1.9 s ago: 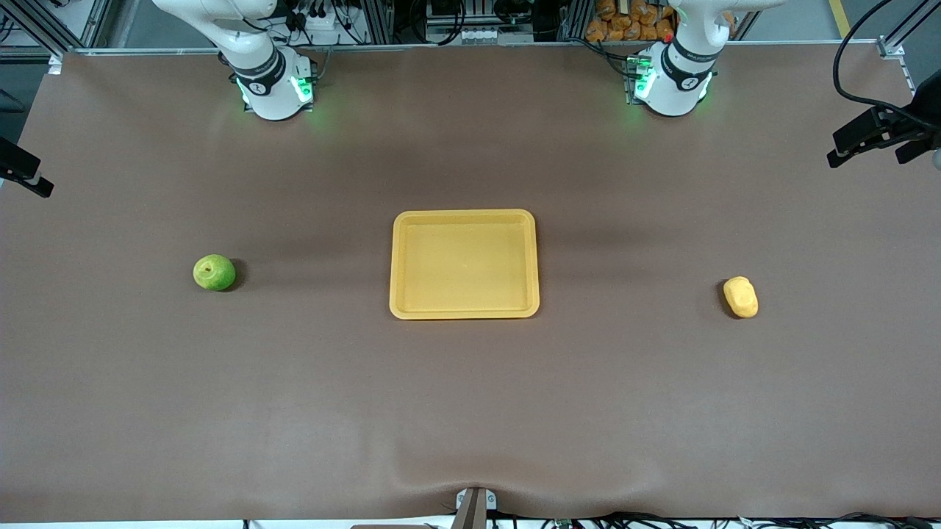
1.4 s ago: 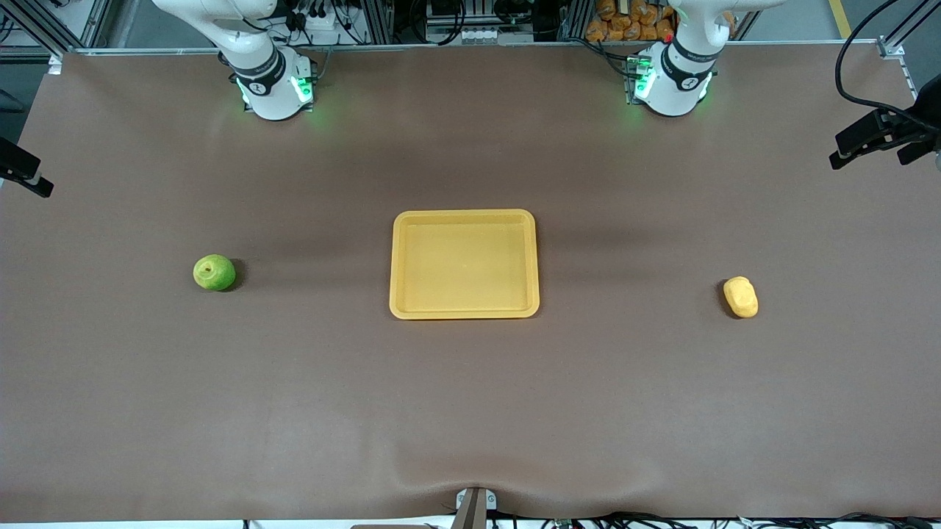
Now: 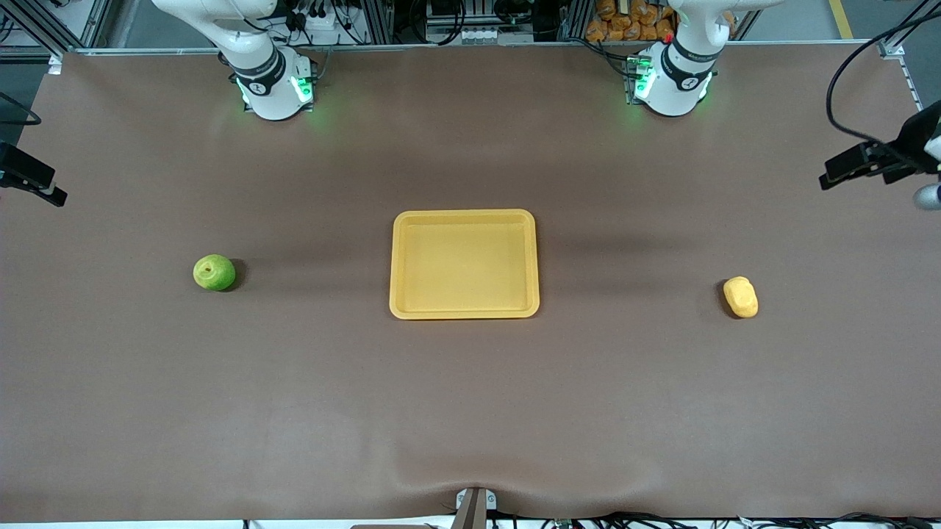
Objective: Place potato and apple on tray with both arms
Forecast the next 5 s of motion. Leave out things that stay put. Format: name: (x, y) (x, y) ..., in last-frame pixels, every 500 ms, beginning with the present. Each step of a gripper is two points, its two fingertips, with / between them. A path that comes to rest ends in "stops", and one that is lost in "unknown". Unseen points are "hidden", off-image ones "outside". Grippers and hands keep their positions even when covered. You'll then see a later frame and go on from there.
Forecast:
yellow potato: (741, 297) (741, 297) (741, 297) (741, 297) (741, 297) (741, 297) (741, 297) (741, 297) (740, 298) (720, 293) (684, 282)
robot's left gripper: (827, 189)/(887, 183) (801, 228)/(853, 222) (771, 260)/(817, 255) (752, 286)/(795, 280) (737, 295)/(777, 290) (733, 297)/(770, 291) (731, 297)/(768, 292) (728, 301)/(763, 295) (730, 302)/(753, 298) (735, 304)/(758, 301) (707, 291)/(733, 288)
robot's right gripper: (1, 205)/(64, 202) (10, 212)/(71, 210) (37, 222)/(94, 220) (70, 239)/(121, 237) (101, 263)/(149, 261) (131, 279)/(175, 278) (150, 280)/(192, 279) (165, 281)/(204, 281) (178, 277)/(216, 277) (184, 278)/(221, 279) (188, 278)/(224, 279)

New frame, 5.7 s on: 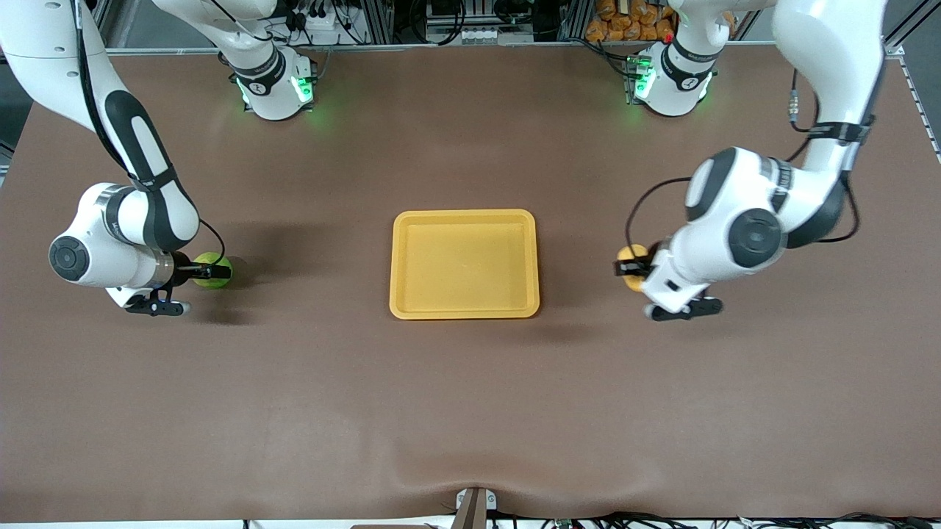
green apple: (212, 270) (209, 270) (201, 271) (218, 270) (268, 264) (313, 257) (339, 251) (356, 246) (374, 248) (394, 255) (414, 261)
yellow potato: (635, 267) (592, 255) (576, 254) hidden hidden hidden hidden hidden hidden hidden (516, 266)
robot's left gripper: (624, 272)/(650, 269) (582, 261)/(608, 258) (548, 259)/(574, 257) (516, 256)/(541, 255) (507, 258)/(531, 257) (504, 263)/(528, 262) (506, 267)/(529, 266) (500, 268)/(538, 267) (516, 280)/(557, 277) (579, 282)/(626, 272) (646, 273)/(696, 259)
robot's right gripper: (191, 272)/(226, 273) (195, 269)/(227, 271) (180, 275)/(214, 275) (195, 276)/(232, 278) (247, 268)/(283, 276) (296, 257)/(332, 268) (324, 250)/(360, 263) (336, 247)/(371, 260) (362, 240)/(398, 254) (400, 249)/(433, 263) (409, 257)/(440, 271)

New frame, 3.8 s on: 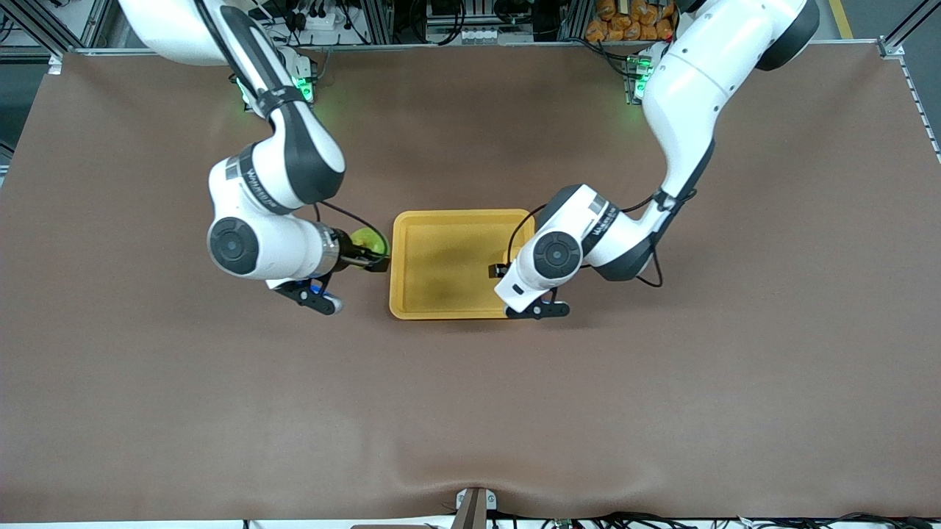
green apple: (366, 245) (386, 252) (406, 259) (423, 264) (418, 268) stops
robot's left gripper: (503, 274)/(541, 273) (551, 280)/(596, 274) (621, 280)/(669, 267) (677, 257)/(730, 244) (737, 234)/(796, 224) (771, 222)/(832, 211) (782, 194)/(846, 184) (789, 167)/(854, 155) (797, 149)/(861, 138) (793, 144)/(858, 138) (787, 144)/(852, 139)
robot's right gripper: (349, 244)/(384, 258) (385, 242)/(419, 257) (409, 255)/(440, 269) (405, 259)/(436, 274) (401, 262)/(432, 277) (398, 262)/(429, 277) (399, 267)/(433, 283) (369, 259)/(408, 278) (304, 264)/(345, 287) (239, 265)/(283, 289) (163, 246)/(207, 269)

